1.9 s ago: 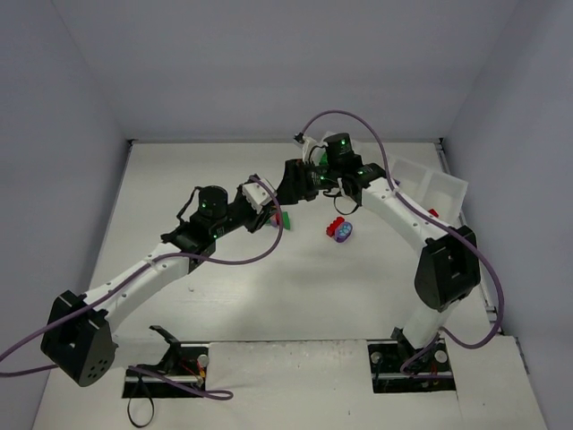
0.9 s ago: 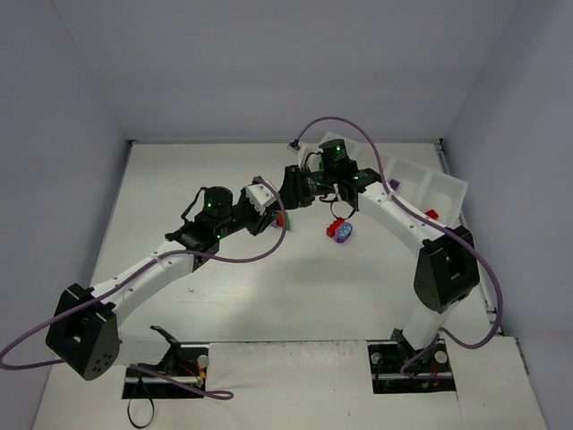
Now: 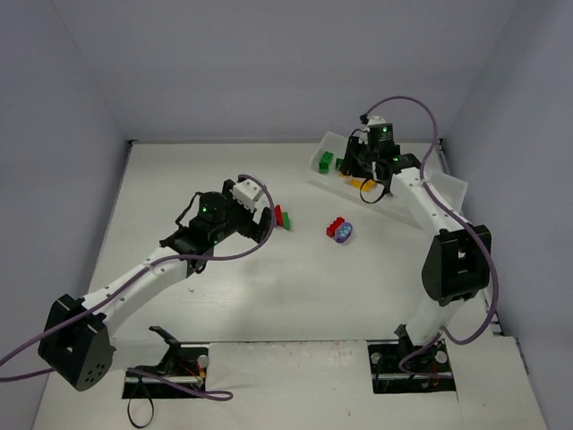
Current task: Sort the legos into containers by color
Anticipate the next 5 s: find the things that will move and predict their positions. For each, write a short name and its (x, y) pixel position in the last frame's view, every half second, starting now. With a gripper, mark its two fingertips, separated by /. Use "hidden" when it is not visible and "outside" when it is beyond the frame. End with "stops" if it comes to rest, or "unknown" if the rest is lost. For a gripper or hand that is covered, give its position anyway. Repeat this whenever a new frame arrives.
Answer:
yellow lego brick: (345, 174) hidden hidden hidden (364, 165) (364, 165) (364, 165) (364, 165) hidden hidden hidden
red lego block: (278, 216) (278, 216) (278, 216) (278, 216) (278, 216) hidden hidden hidden hidden hidden (281, 202)
green sloped lego: (286, 220) (286, 220) (286, 220) (286, 220) (286, 220) (286, 220) (286, 220) (290, 223) (289, 216) (290, 211) (290, 207)
robot's left gripper: (252, 203)/(273, 220) (256, 205)/(279, 217) (252, 213)/(276, 219) (257, 208)/(280, 217) (263, 198)/(277, 217) (272, 205)/(282, 225) (275, 211)/(284, 229) (278, 215)/(284, 227) (275, 208)/(282, 221) (275, 201)/(283, 214) (277, 195)/(286, 209)
robot's right gripper: (339, 169)/(346, 169) (361, 167)/(368, 168) (357, 159)/(370, 162) (346, 175)/(360, 177) (339, 193)/(352, 194) (339, 197)/(353, 198) (338, 202)/(351, 202) (336, 202)/(349, 203) (321, 204)/(333, 205) (295, 198)/(308, 201) (287, 202)/(299, 205)

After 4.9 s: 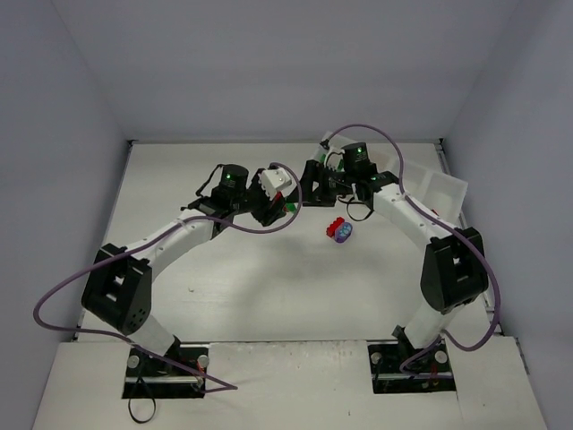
red lego block: (281, 202) (281, 202) (281, 202) (284, 199) (289, 195) (300, 207) (305, 209) (306, 204) (301, 203) (298, 204) (294, 208)
green sloped lego: (290, 207) (290, 206) (291, 205) (294, 202) (300, 199) (310, 213) (315, 214) (315, 210) (310, 209) stops
robot's left gripper: (276, 198)/(285, 211) (277, 196)/(286, 210) (277, 197)/(286, 211) (276, 199)/(285, 213) (275, 201)/(284, 214) (265, 221)/(277, 230) (260, 223)/(278, 232) (257, 190)/(277, 187) (283, 195)/(298, 188) (298, 199)/(308, 194) (300, 198)/(303, 197)
robot's right gripper: (287, 201)/(300, 204) (285, 201)/(294, 203) (286, 201)/(290, 202) (289, 198)/(293, 198) (294, 193)/(298, 193) (307, 211)/(312, 211) (310, 211)/(315, 211) (312, 207)/(318, 205) (306, 206)/(311, 203) stops

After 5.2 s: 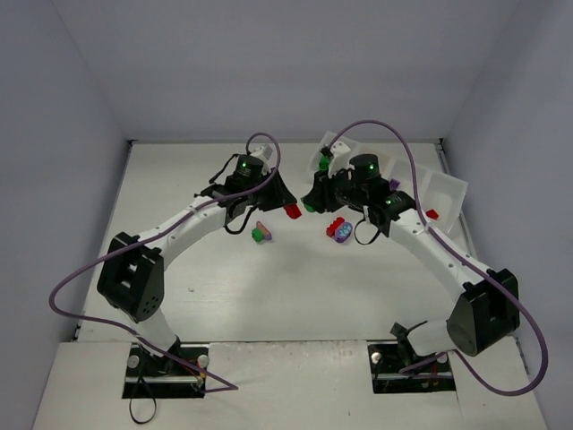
red lego block: (292, 210) (272, 219) (267, 217) (266, 209) (269, 200) (273, 196) (279, 194) (319, 181) hidden (441, 197) hidden
green sloped lego: (309, 206) (323, 167) (328, 168) (333, 172) hidden hidden hidden hidden (334, 173) stops
robot's left gripper: (292, 203)/(295, 202) (271, 213)/(274, 212) (266, 206)/(269, 205) (266, 205)/(269, 204) (273, 191)/(276, 190) (276, 190)/(279, 189) (283, 191)/(286, 190) (258, 192)/(279, 185) (224, 211)/(248, 211) (223, 220)/(247, 225) (225, 224)/(249, 229)
robot's right gripper: (305, 200)/(311, 197) (321, 154)/(328, 152) (327, 154)/(334, 154) (318, 162)/(333, 159) (289, 184)/(307, 173) (273, 209)/(289, 196) (276, 202)/(281, 198) (300, 195)/(306, 192) (415, 179)/(423, 181) (431, 193)/(439, 195) (423, 178)/(439, 183)

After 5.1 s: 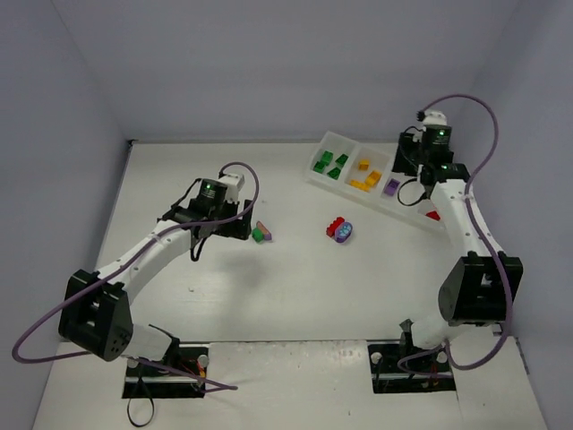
small green square lego: (257, 235) (257, 235) (257, 235) (257, 234) (258, 220) (261, 195) (264, 187) (267, 184) (270, 182) (272, 188) (271, 199)
purple lego with orange face: (264, 230) (264, 230) (264, 230) (264, 230) (264, 216) (267, 191) (270, 183) (273, 179) (275, 177) (293, 170) (326, 156)
robot's left gripper: (226, 226)/(250, 231) (228, 228)/(251, 233) (222, 236)/(246, 238) (218, 238)/(243, 240) (219, 236)/(243, 235) (243, 200)/(259, 194) (251, 181)/(264, 176) (256, 184)/(268, 180) (268, 182)/(275, 180) (272, 184)/(276, 183) (272, 195)/(275, 194)
robot's right gripper: (394, 163)/(409, 164) (287, 225)/(297, 218) (264, 237)/(271, 230) (264, 238)/(268, 234) (267, 233)/(269, 232) (268, 192)/(270, 190) (271, 195)/(273, 194) (273, 190)/(276, 188) (276, 190)/(278, 188) (282, 190)/(285, 188) (343, 164)/(346, 164)

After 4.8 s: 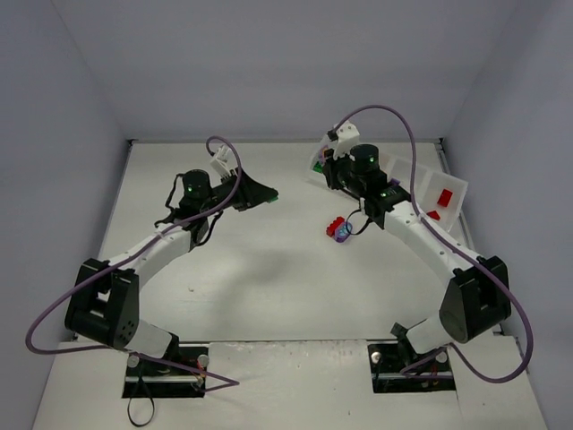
small green square lego: (272, 197) (268, 204) (268, 202) hidden hidden hidden hidden (322, 170) stops
purple lego with orange face: (326, 156) hidden hidden (396, 196) hidden hidden hidden (396, 196) stops
red studded lego brick: (335, 227) (335, 227) (335, 227) (335, 227) (335, 227) (335, 227) (335, 227) (335, 227) (335, 227) (332, 223) (311, 232)
purple oval lego with blue print: (343, 232) (343, 232) (343, 232) (343, 232) (343, 232) (343, 232) (343, 232) (343, 232) (343, 232) (341, 229) (320, 235)
robot's left gripper: (273, 194)/(276, 193) (268, 201)/(272, 200) (268, 199)/(272, 198) (280, 181)/(284, 180) (318, 158)/(324, 159) (323, 165)/(329, 166) (321, 165)/(335, 168) (303, 161)/(320, 165) (274, 209)/(291, 213) (269, 211)/(287, 216) (263, 217)/(279, 223)
robot's right gripper: (323, 168)/(325, 167) (381, 181)/(384, 182) (392, 182)/(403, 186) (374, 177)/(389, 182) (368, 190)/(384, 194) (359, 208)/(373, 211) (354, 216)/(368, 218) (341, 231)/(355, 234) (341, 230)/(348, 234) (337, 224)/(344, 229) (317, 230)/(320, 230)

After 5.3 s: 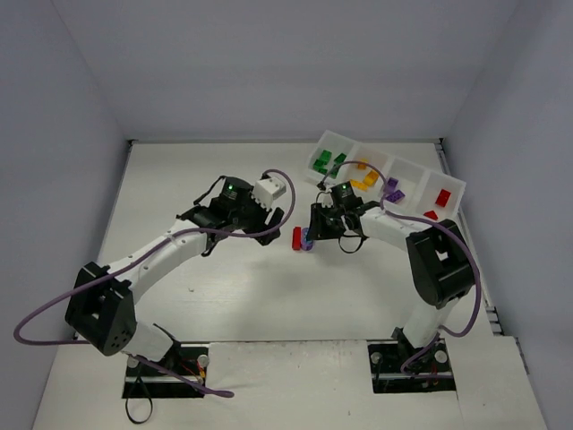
red studded lego brick: (296, 238) (296, 238) (296, 238) hidden hidden (300, 210) (299, 204) (295, 214) (292, 220) (294, 217) (296, 212)
purple oval lego with blue print: (307, 239) (307, 239) (307, 239) (307, 239) (309, 225) (311, 210) hidden (324, 184) (372, 182) hidden hidden
robot's left gripper: (266, 222)/(279, 234) (289, 219)/(295, 235) (295, 229)/(298, 245) (302, 235)/(304, 251) (297, 237)/(300, 251) (301, 203)/(307, 219) (303, 195)/(309, 212) (298, 210)/(305, 226) (296, 216)/(303, 231) (294, 214)/(302, 229) (297, 204)/(305, 220)
robot's right gripper: (307, 239)/(314, 238) (322, 222)/(334, 222) (343, 227)/(356, 229) (343, 228)/(355, 229) (337, 229)/(350, 232) (312, 198)/(327, 201) (301, 206)/(312, 206) (311, 200)/(316, 200) (379, 171)/(386, 174) (382, 171)/(399, 181) (311, 177)/(325, 177)

